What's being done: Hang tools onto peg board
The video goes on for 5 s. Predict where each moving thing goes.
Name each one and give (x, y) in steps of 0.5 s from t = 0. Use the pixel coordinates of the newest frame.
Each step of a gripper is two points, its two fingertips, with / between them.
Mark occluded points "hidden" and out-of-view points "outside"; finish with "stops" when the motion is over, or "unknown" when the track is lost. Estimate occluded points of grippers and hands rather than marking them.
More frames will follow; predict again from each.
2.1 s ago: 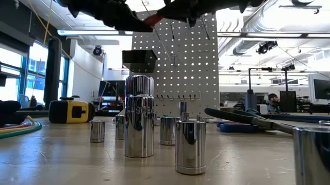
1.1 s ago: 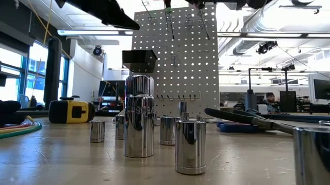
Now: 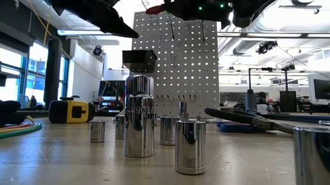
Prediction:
red T-handle hex key: (156, 20) (157, 21) (158, 30) (160, 39) (160, 45) (161, 52) (161, 52) (161, 52) (161, 52) hidden hidden
robot's left gripper: (138, 37)/(137, 36) (139, 36)/(138, 35) (139, 36)/(138, 35) (139, 36)/(138, 35) (139, 36)/(137, 34) (137, 39)/(135, 38) (126, 44)/(121, 40) (130, 42)/(121, 36) (162, 76)/(155, 70) (186, 101)/(186, 101) (198, 109)/(199, 111)
robot's right gripper: (162, 7)/(163, 7) (163, 8)/(164, 8) (162, 16)/(163, 16) (163, 28)/(165, 28) (161, 25)/(165, 26) (156, 15)/(161, 15) (154, 12)/(157, 12) (187, 38)/(183, 44) (238, 89)/(236, 91) (247, 113)/(246, 113) (238, 116)/(238, 116)

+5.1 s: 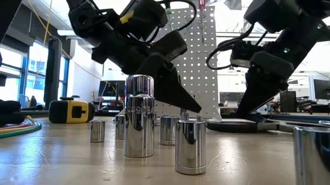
black needle-nose pliers: (251, 125) (255, 116) (254, 115) (249, 120) (244, 117) (240, 114) (223, 55) (227, 26) (223, 20) (225, 16) (226, 18)
robot's left gripper: (198, 108)/(199, 109) (198, 105)/(199, 105) (184, 80)/(183, 78) (178, 76)/(176, 73) (178, 74)/(176, 71) (178, 75)/(177, 73) (184, 67)/(185, 65) (205, 5)/outside outside outside outside
robot's right gripper: (238, 116)/(238, 117) (231, 110)/(231, 110) (215, 80)/(215, 80) (214, 94)/(213, 95) (211, 124)/(210, 123) (202, 115)/(203, 114) (197, 54)/(197, 55) (200, 20)/(200, 21) (197, 13)/(198, 14) (198, 3)/(198, 4) outside/(199, 0)

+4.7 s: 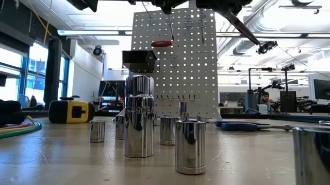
black needle-nose pliers: (227, 15) (225, 20) (222, 22) (219, 22) (218, 19) (220, 17) (222, 14) (221, 14) (219, 14) (214, 7) (204, 2)
robot's left gripper: outside outside (212, 2)/(213, 1) (202, 1)/(202, 1) outside outside outside (202, 1)/(201, 2) (191, 1)/(190, 2) outside (155, 6)/(156, 3)
robot's right gripper: (199, 0)/(199, 2) outside/(199, 0) outside/(200, 8) outside/(209, 3) outside outside outside outside outside/(204, 0) outside outside

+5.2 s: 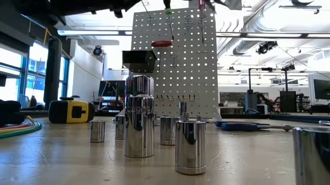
black needle-nose pliers: (201, 1) (182, 6) (180, 8) (180, 4) (180, 6) (173, 14) (171, 22) (168, 25) (168, 27) (168, 28) (173, 21)
robot's left gripper: outside outside outside outside (158, 6)/(161, 1) (160, 9)/(161, 6) (160, 9)/(161, 8) (163, 9)/(163, 8) (171, 9)/(171, 8) (171, 7)/(172, 5) outside
robot's right gripper: outside outside outside outside outside outside (166, 13)/(167, 14) (164, 22)/(164, 23) (163, 29)/(164, 30) (163, 27)/(164, 29) (162, 29)/(163, 32)

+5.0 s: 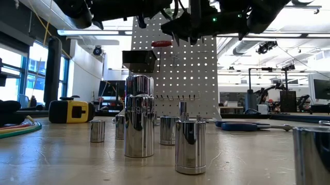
black needle-nose pliers: (173, 21) (174, 26) (175, 31) (176, 27) (178, 24) (176, 19) (174, 22) (173, 23) (173, 25) (172, 28) (170, 29)
robot's left gripper: outside (175, 7)/(175, 6) (175, 10)/(176, 9) (171, 6)/(174, 0) outside (156, 13)/(159, 6) (152, 7)/(157, 3) (162, 7)/(166, 3) (165, 10)/(167, 9) (165, 12)/(166, 12) (161, 10)/(161, 9)
robot's right gripper: (162, 29)/(163, 32) (162, 28)/(163, 30) (162, 31)/(163, 31) (163, 31)/(163, 31) (169, 24)/(169, 25) (166, 19)/(167, 19) (162, 23)/(162, 23) (162, 25)/(162, 25) (162, 28)/(162, 28) (162, 30)/(163, 30) (167, 28)/(169, 29)

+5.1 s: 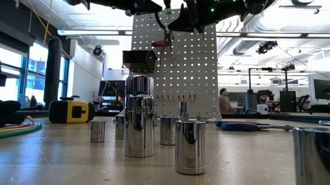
black needle-nose pliers: (169, 29) (169, 28) (169, 27) (170, 27) (173, 27) (172, 27) (171, 29) (171, 33) (172, 38) (172, 40) (173, 41)
robot's left gripper: (161, 10)/(161, 9) (160, 11)/(161, 11) (161, 5)/(161, 4) (165, 4)/(166, 3) (171, 4)/(172, 4) (170, 8)/(171, 8) (169, 10)/(170, 10) (168, 12)/(169, 12) (171, 19)/(172, 19) stops
robot's right gripper: (168, 27)/(170, 28) (173, 20)/(174, 21) (173, 12)/(174, 12) (173, 9)/(174, 10) (173, 11)/(174, 11) (171, 18)/(172, 18) (172, 19)/(173, 20) (171, 23)/(172, 23) (173, 29)/(174, 29) (173, 33)/(174, 33) (174, 33)/(175, 34)

